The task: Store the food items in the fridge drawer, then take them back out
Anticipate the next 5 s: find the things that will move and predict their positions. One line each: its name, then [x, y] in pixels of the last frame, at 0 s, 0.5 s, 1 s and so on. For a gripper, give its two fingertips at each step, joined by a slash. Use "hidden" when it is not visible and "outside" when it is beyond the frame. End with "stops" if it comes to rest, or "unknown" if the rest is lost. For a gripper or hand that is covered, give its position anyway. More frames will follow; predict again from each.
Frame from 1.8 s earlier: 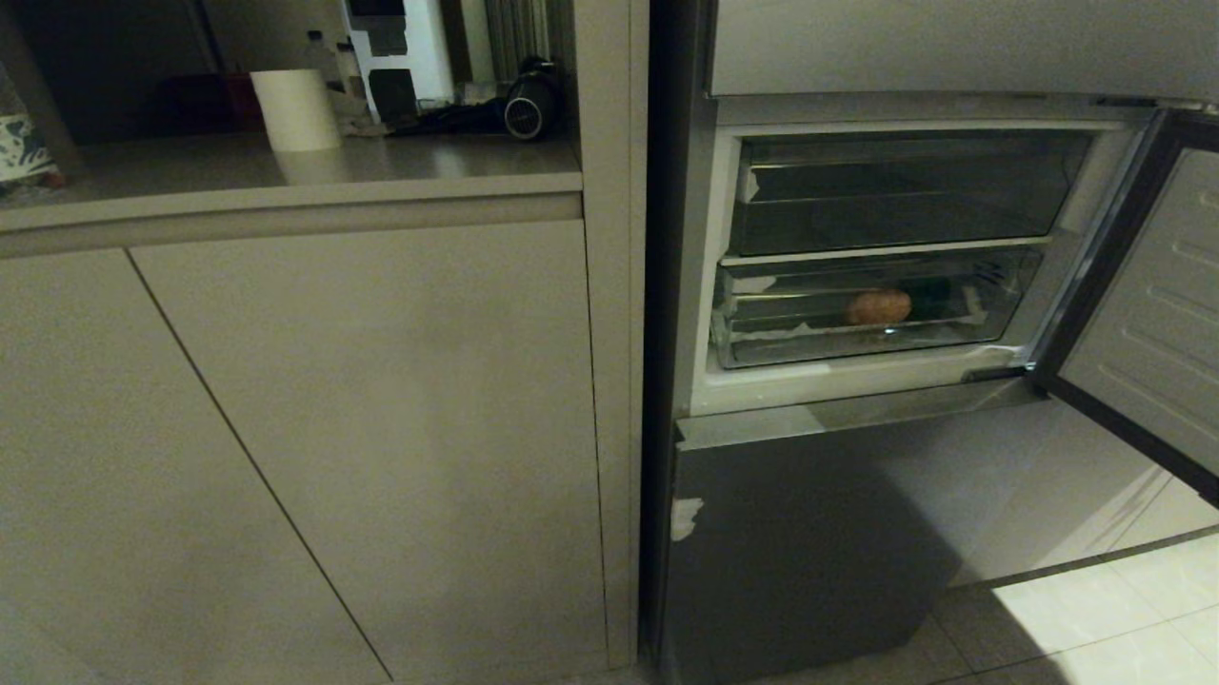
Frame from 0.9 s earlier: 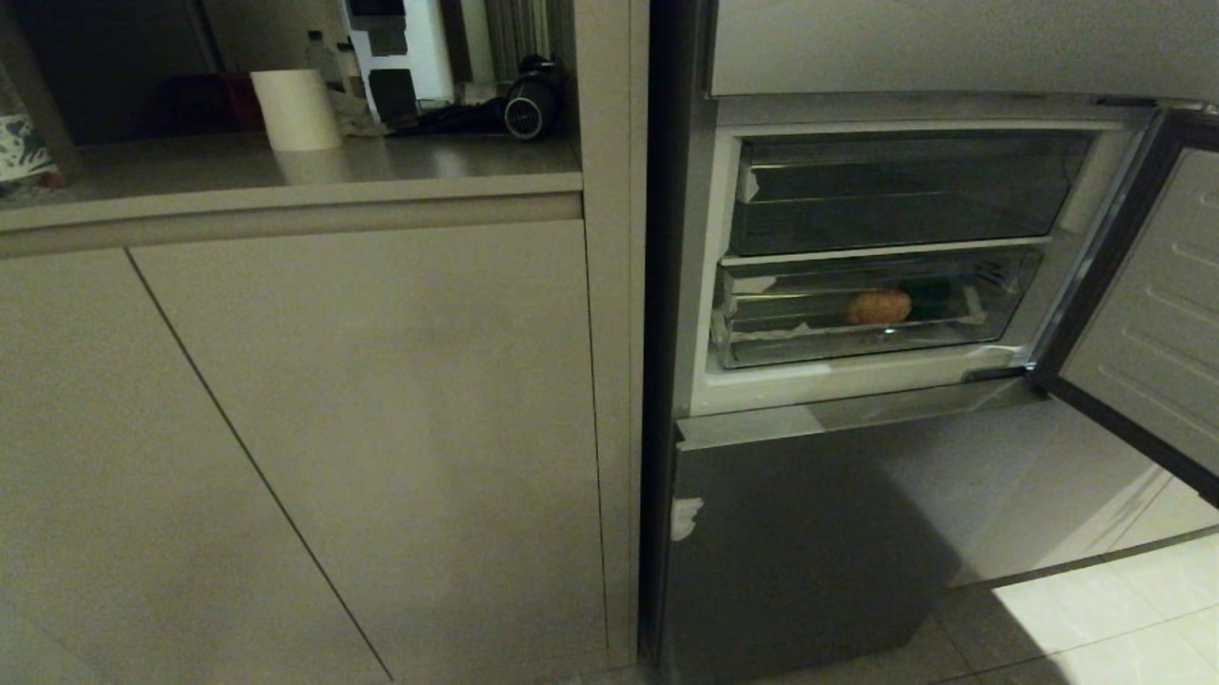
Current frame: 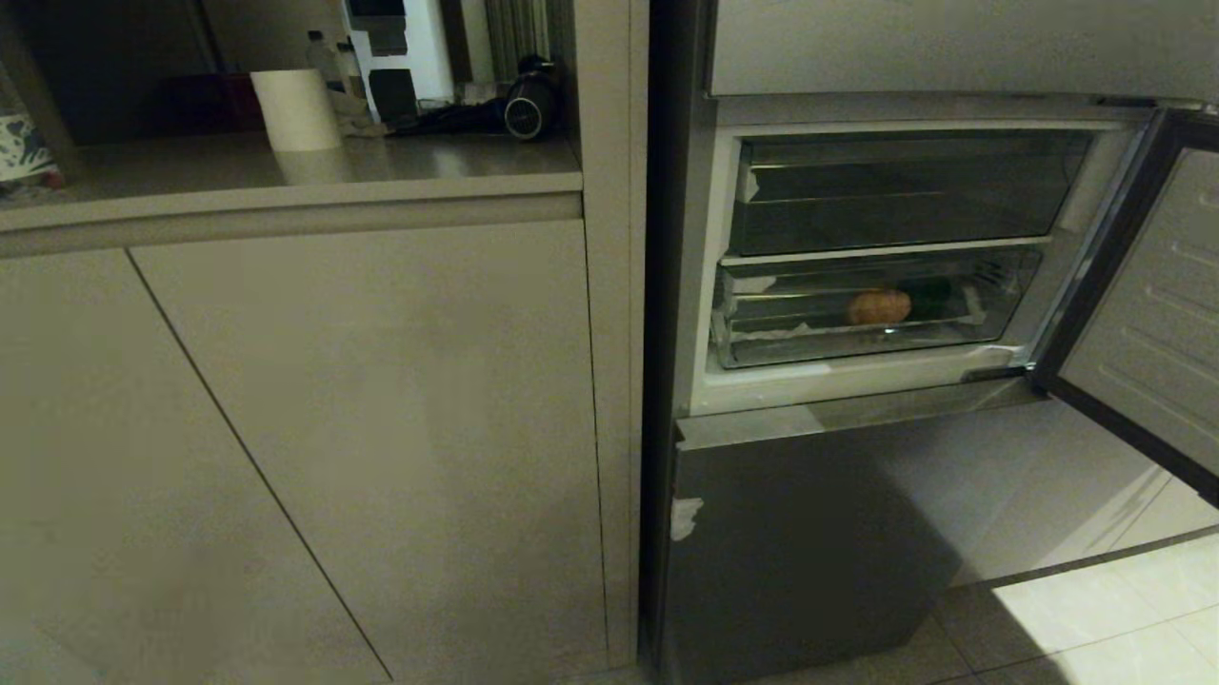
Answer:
black robot gripper: outside [1105, 504]/[1125, 496] [1030, 493]/[1091, 481] [968, 457]/[1035, 449] [904, 424]/[977, 419] [833, 410]/[912, 406] [822, 398]/[901, 393] [815, 384]/[897, 371] [784, 351]/[866, 342] [744, 357]/[822, 347] [719, 365]/[797, 352]

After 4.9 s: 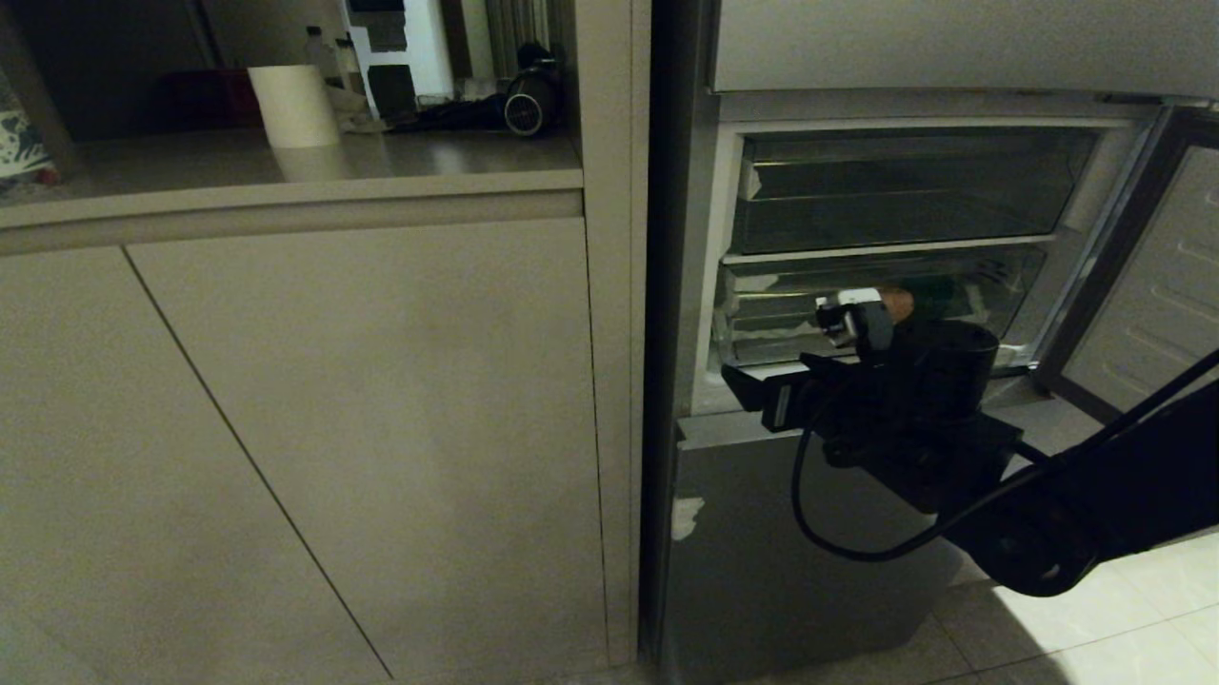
black robot gripper: [722, 369]/[800, 356] [711, 353]/[789, 342] [724, 335]/[804, 325] [729, 321]/[807, 314] [722, 320]/[796, 312] [718, 317]/[791, 310] [714, 315]/[787, 309] [713, 313]/[783, 308] [714, 313]/[779, 307] [718, 311]/[770, 307] [726, 309]/[754, 308]

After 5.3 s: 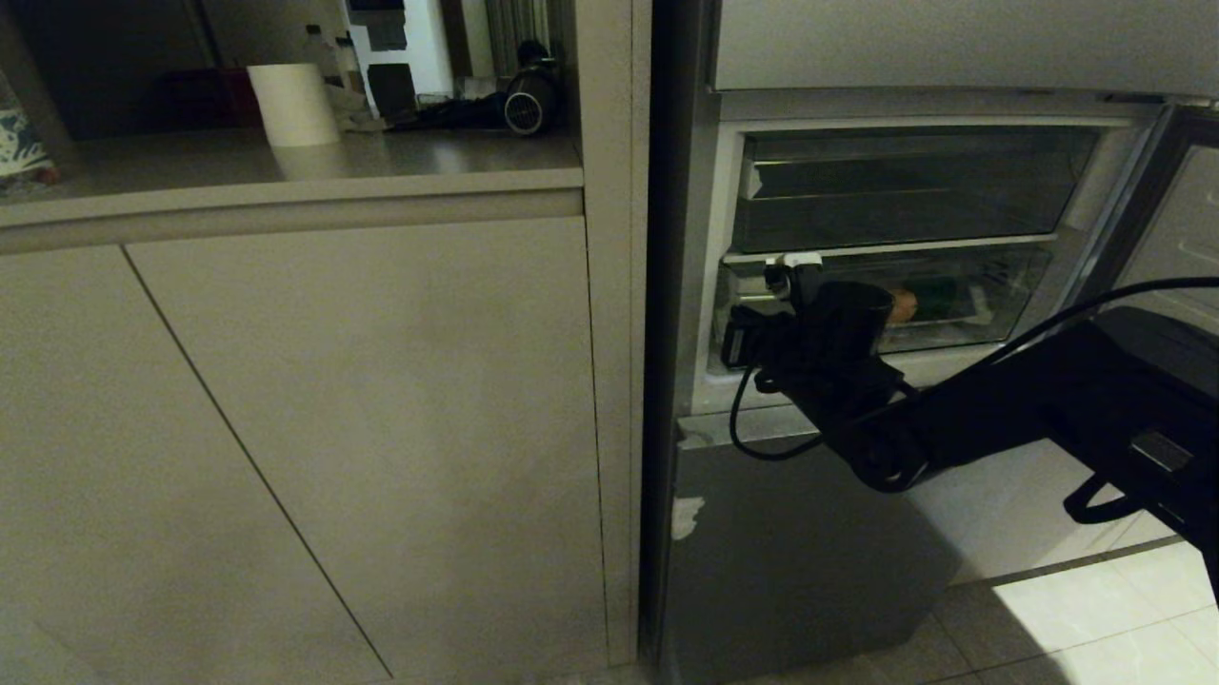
clear plastic fridge drawer: [882, 310] [897, 324] [912, 339] [922, 348] [922, 348] [922, 348] [922, 348] [922, 349] [924, 350] [925, 352] [931, 361]
orange-brown oblong food item: [886, 308] hidden hidden [962, 363] [962, 363] [962, 363] [962, 363] [963, 365] [966, 367] [969, 370] [986, 382]
dark green vegetable: [937, 299] [968, 318] [1000, 337] [1023, 348] [1023, 348] [1023, 348] [1023, 348] [1024, 349] [1027, 350] [1030, 352] [1047, 363]
black robot gripper: [731, 308]/[743, 308] [753, 332]/[766, 331] [778, 360]/[798, 356] [809, 387]/[858, 377] [841, 382]/[911, 369] [864, 345]/[911, 335] [888, 307]/[912, 300] [897, 292]/[909, 286] [890, 303]/[900, 297] [882, 314]/[892, 307] [899, 330]/[907, 322]

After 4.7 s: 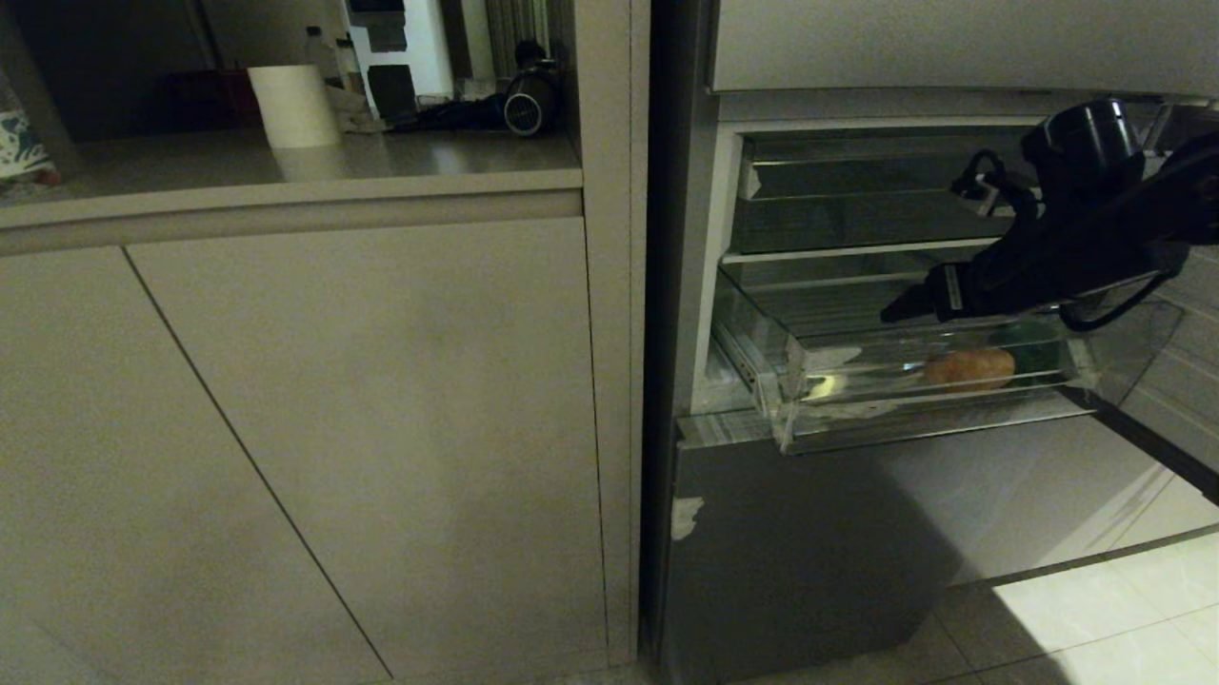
clear plastic fridge drawer: [926, 352] [934, 365] [942, 379] [945, 384] stops
orange-brown oblong food item: [969, 371] [994, 387] [1019, 403] [1029, 409] stops
dark green vegetable: [1030, 352] [1056, 368] [1081, 384] [1091, 390] stops
black robot gripper: [880, 318]/[890, 310] [908, 336]/[916, 328] [936, 354]/[943, 347] [954, 352]/[962, 345] [969, 338]/[976, 332] [989, 339]/[995, 333] [1010, 346]/[1016, 340] [1015, 345]/[1021, 339] [1007, 300]/[1014, 294] [1037, 284]/[1045, 278] [1102, 330]/[1109, 323]

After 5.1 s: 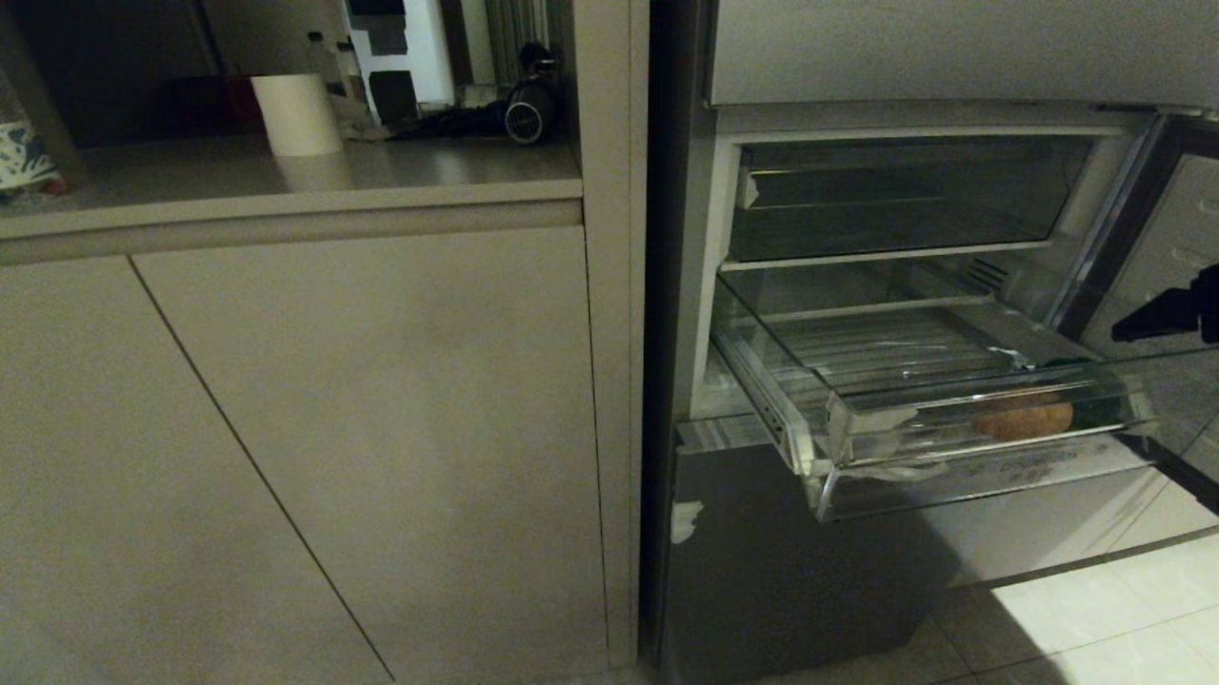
clear plastic fridge drawer: [943, 392] [931, 439] [924, 464] stops
orange-brown oblong food item: [1023, 417] [999, 462] [986, 486] stops
dark green vegetable: [1084, 398] [1051, 442] [1034, 465] stops
black robot gripper: [1110, 337]/[1118, 329] [1103, 361]/[1109, 353] [1078, 400]/[1084, 392] [1049, 415]/[1056, 408] [1024, 410]/[1031, 403] [999, 407]/[1007, 401] [980, 412]/[988, 407] [974, 407]/[982, 401] [962, 397]/[970, 391] [965, 405]/[972, 399] [966, 417]/[975, 411]

